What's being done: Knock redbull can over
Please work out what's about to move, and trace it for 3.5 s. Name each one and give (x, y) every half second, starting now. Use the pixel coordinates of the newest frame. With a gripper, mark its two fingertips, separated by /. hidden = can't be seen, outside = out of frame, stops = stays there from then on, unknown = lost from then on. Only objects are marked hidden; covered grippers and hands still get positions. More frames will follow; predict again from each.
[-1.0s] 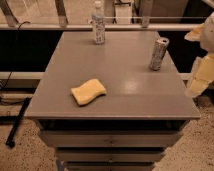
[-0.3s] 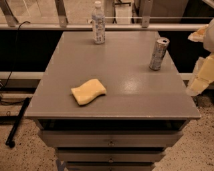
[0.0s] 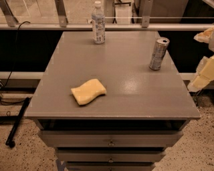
silver and blue Red Bull can: (159, 54) (159, 54) (159, 54) (159, 54) (158, 54) (140, 61) (133, 64) (133, 65)
robot gripper: (190, 90)/(194, 38) (183, 81)/(194, 38) (175, 76)/(190, 40) (164, 74)/(178, 42) (150, 73)/(164, 43) (143, 73)/(154, 42) (152, 72)/(164, 39) (170, 70)/(182, 37)

